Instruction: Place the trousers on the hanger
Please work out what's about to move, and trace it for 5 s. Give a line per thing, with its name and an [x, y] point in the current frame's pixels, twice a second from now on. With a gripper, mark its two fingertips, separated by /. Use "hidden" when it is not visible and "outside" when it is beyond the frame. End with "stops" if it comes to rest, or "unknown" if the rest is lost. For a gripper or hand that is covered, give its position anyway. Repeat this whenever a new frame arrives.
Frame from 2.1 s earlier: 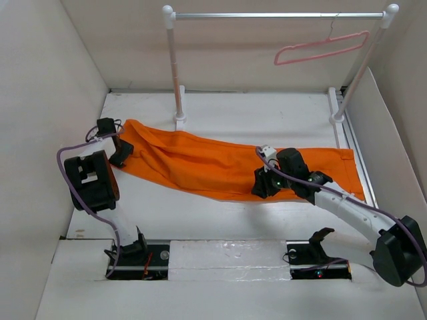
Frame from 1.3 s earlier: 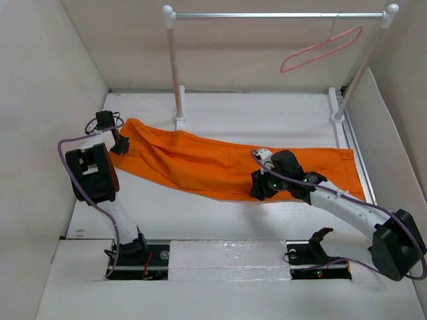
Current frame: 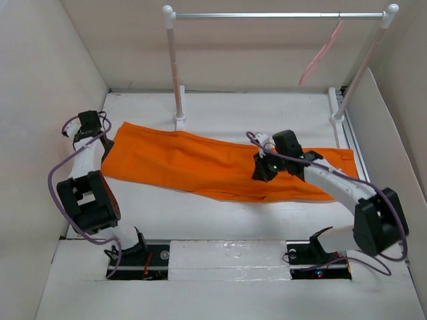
robot's left gripper: [102, 158]/[107, 151] [139, 155]/[143, 151] [132, 159]/[136, 156] [125, 161]/[128, 159] [118, 165]/[121, 162] [106, 166]/[112, 158] [110, 173]/[114, 166] [114, 164]/[115, 163] [99, 142]/[100, 141] [99, 158]/[102, 153] [153, 148]/[155, 146]
robot's right gripper: [251, 177]/[251, 177] [206, 145]/[210, 139] [196, 151]/[199, 148] [199, 143]/[199, 143] [201, 132]/[205, 129] [212, 138]/[220, 131] [214, 187]/[219, 178] [214, 182]/[219, 173] [221, 182]/[226, 174] [262, 160]/[262, 160] [266, 184]/[266, 184]

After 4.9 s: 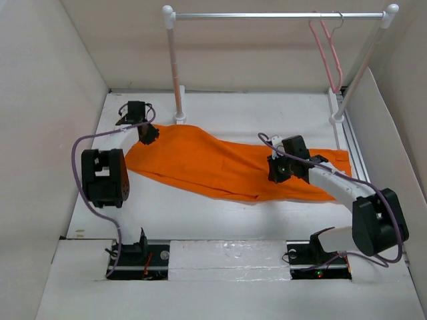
orange trousers: [223, 167] [212, 179] [207, 181] [207, 181] [208, 181] [213, 177] [211, 177] [211, 177] [217, 175] [235, 172] [238, 173]
robot's left gripper: [154, 139]/[156, 137] [128, 170]/[129, 167] [163, 145]/[164, 144] [162, 163]/[163, 162] [149, 165]/[150, 164] [140, 168]/[141, 166] [154, 161]/[155, 160] [215, 166]/[217, 166] [211, 180]/[213, 180] [233, 199]/[235, 199] [238, 183]/[240, 183]
robot's right gripper: [268, 178]/[268, 178] [254, 205]/[254, 205] [305, 158]/[305, 158] [329, 156]/[342, 162] [329, 161]/[329, 161] [346, 151]/[346, 151] [344, 149]/[355, 155] [340, 191]/[349, 205] [334, 187]/[334, 187] [374, 119]/[374, 119] [294, 127]/[294, 127]

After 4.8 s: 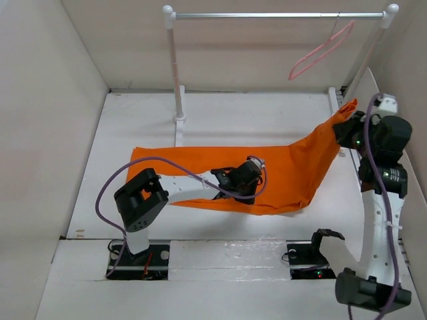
orange trousers: [248, 173] [219, 173] [192, 175] stops
robot's left gripper: [252, 201]/[254, 201] [154, 100]/[156, 99] [97, 81]/[101, 78] [152, 155]/[155, 153] [150, 177]/[152, 176] [170, 129]/[171, 128] [197, 141]/[201, 140] [195, 149]/[201, 148] [195, 149]/[201, 148] [196, 150]/[201, 148] [203, 134]/[212, 132]
robot's right gripper: [335, 124]/[335, 124] [222, 121]/[222, 121] [126, 181]/[136, 175] [199, 179]/[199, 179] [239, 198]/[239, 198] [271, 107]/[273, 106] [293, 57]/[305, 67] [294, 42]/[299, 53] [290, 44]/[292, 52] [289, 47]/[290, 50] [289, 53]/[290, 55]

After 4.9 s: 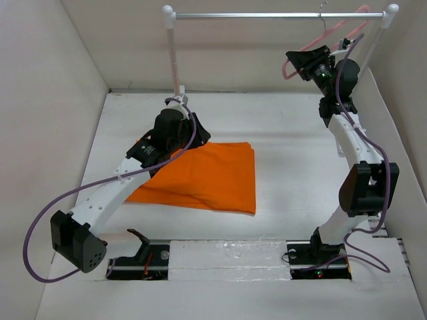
pink hanger: [326, 42] [326, 45] [324, 48] [317, 55] [306, 81] [287, 104] [284, 118] [276, 142] [265, 170] [256, 178] [253, 180]
robot's left gripper: [202, 136]/[210, 135] [215, 118]/[225, 117] [236, 103]/[245, 102] [242, 99]/[250, 98] [268, 110]/[277, 111] [273, 114]/[281, 115] [272, 126]/[278, 127] [272, 137]/[274, 137] [260, 174]/[261, 173] [251, 177]/[253, 176] [249, 181]/[251, 180]
robot's right gripper: [289, 52]/[290, 54] [287, 66]/[289, 67] [293, 72]/[294, 72] [289, 78]/[289, 79] [280, 112]/[281, 112] [268, 138]/[269, 138] [265, 150]/[265, 151] [263, 160]/[264, 161] [278, 175]/[278, 175] [261, 185]/[262, 185] [251, 183]/[256, 182]

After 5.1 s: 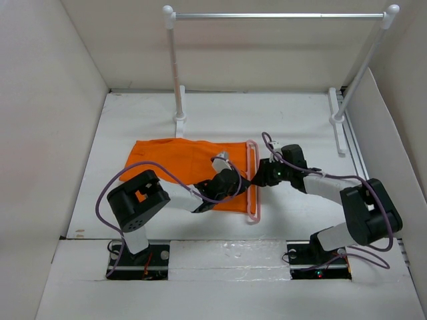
orange trousers: [191, 175] [191, 175] [197, 176] [220, 177] [227, 178] [228, 180] [229, 180] [230, 180] [232, 181] [234, 179] [226, 168]
pink hanger: [252, 180] [249, 179] [247, 179] [235, 174] [227, 173] [225, 175] [227, 178] [230, 178] [235, 178] [235, 174] [231, 157]
robot's left gripper: [248, 182]/[250, 181] [246, 181]/[247, 180] [243, 181]/[244, 180] [230, 177]/[232, 176] [220, 174]/[222, 173] [222, 177]/[224, 177] [227, 179]/[229, 179] [229, 178]/[232, 178] [235, 177]/[238, 177] [237, 175]/[239, 175] [230, 167]/[233, 167]
robot's right gripper: [251, 182]/[257, 181] [251, 180]/[252, 180] [256, 180]/[256, 180] [285, 173]/[285, 173] [292, 180]/[292, 180] [291, 180]/[291, 180] [290, 178]/[290, 178] [286, 172]/[296, 172] [239, 196]/[247, 192] [224, 193]/[232, 191] [224, 190]/[224, 190]

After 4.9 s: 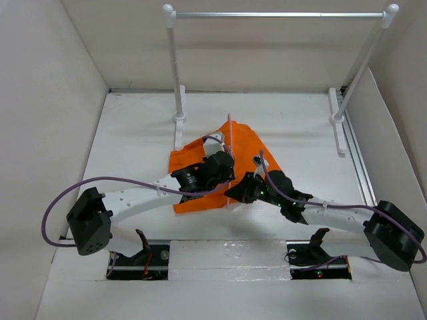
orange trousers: [226, 169] [226, 157] [234, 161] [242, 146] [257, 121] [285, 86] [296, 81] [297, 81] [296, 76] [300, 81] [298, 80]
pink hanger: [230, 160] [234, 141] [240, 138] [242, 121] [261, 92] [294, 58] [305, 53] [305, 52] [304, 48] stops
robot's left gripper: [231, 169]/[233, 168] [232, 144]/[238, 143] [241, 107]/[258, 106] [227, 101]/[245, 100] [212, 113]/[231, 110] [221, 130]/[239, 128] [222, 134]/[240, 133] [226, 136]/[245, 135] [227, 123]/[245, 122] [200, 121]/[217, 117] [194, 142]/[210, 139]
robot's right gripper: [225, 192]/[225, 192] [223, 170]/[224, 170] [235, 151]/[236, 152] [247, 126]/[247, 127] [265, 105]/[265, 106] [300, 62]/[299, 63] [306, 57]/[306, 58] [309, 56]/[305, 64] [323, 59]/[324, 59] [299, 126]/[309, 122] [298, 160]/[312, 155]

